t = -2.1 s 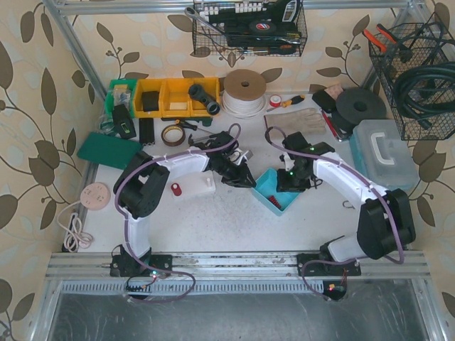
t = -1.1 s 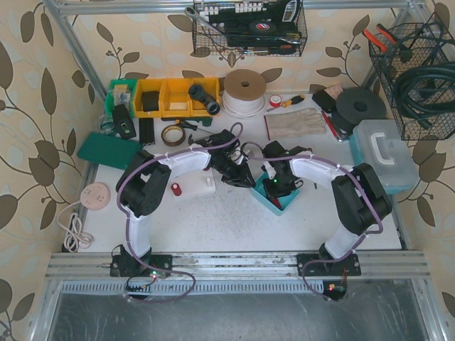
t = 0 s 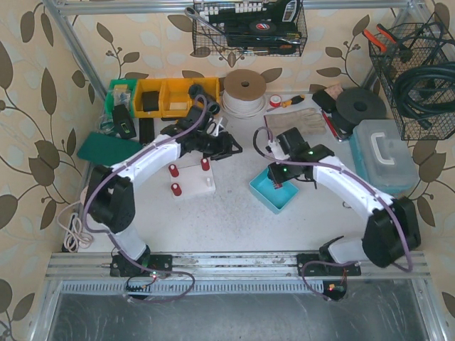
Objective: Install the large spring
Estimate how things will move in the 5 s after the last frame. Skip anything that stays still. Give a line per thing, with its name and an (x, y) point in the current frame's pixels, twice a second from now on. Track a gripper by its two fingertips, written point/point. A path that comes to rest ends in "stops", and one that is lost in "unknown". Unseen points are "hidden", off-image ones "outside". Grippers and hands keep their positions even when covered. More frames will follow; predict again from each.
large red spring: (277, 182) hidden hidden hidden hidden hidden (265, 174) (260, 155) (256, 143) (253, 139) (252, 140)
robot's left gripper: (231, 154)/(241, 150) (230, 153)/(243, 149) (246, 161)/(255, 159) (249, 163)/(258, 162) (249, 168)/(258, 166) (252, 170)/(257, 169) (229, 151)/(238, 149) (235, 143)/(249, 149) (238, 142)/(252, 150) (244, 140)/(254, 147) (242, 141)/(255, 150)
robot's right gripper: (269, 175)/(275, 173) (261, 161)/(267, 156) (252, 167)/(257, 161) (251, 166)/(255, 161) (249, 170)/(254, 165) (250, 173)/(254, 167) (255, 166)/(261, 163) (262, 146)/(268, 151) (262, 136)/(265, 143) (259, 131)/(261, 138) (259, 132)/(261, 139)

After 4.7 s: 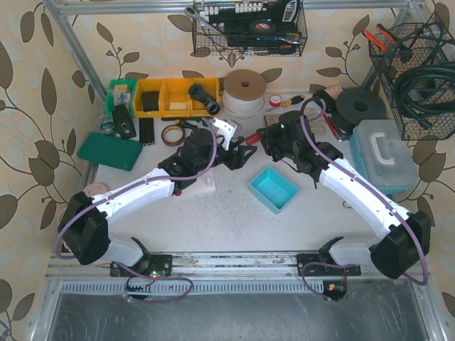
large red spring: (253, 139) (252, 140) (251, 141) (250, 141) (226, 161) (211, 173) (208, 176) (208, 179) (208, 182) stops
robot's left gripper: (244, 139)/(256, 148) (240, 142)/(253, 151) (244, 141)/(253, 148) (246, 142)/(251, 145) (216, 157)/(222, 160) (205, 176)/(212, 178) (205, 176)/(211, 179) (202, 177)/(209, 180) (201, 174)/(217, 182) (165, 142)/(186, 149) (125, 167)/(147, 167)
robot's right gripper: (259, 132)/(261, 138) (258, 133)/(261, 140) (255, 133)/(257, 140) (254, 133)/(257, 140) (270, 140)/(294, 154) (287, 151)/(316, 157) (290, 152)/(319, 155) (290, 151)/(319, 155) (290, 155)/(318, 157) (316, 157)/(344, 158) (315, 162)/(342, 163)

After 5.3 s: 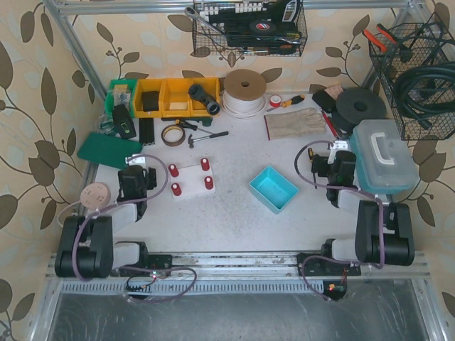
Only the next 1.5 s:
robot's left gripper: (127, 170)/(148, 169) (135, 162)/(156, 162) stops
robot's right gripper: (317, 155)/(343, 157) (310, 151)/(336, 151) (305, 153)/(330, 152) (304, 154)/(330, 152)

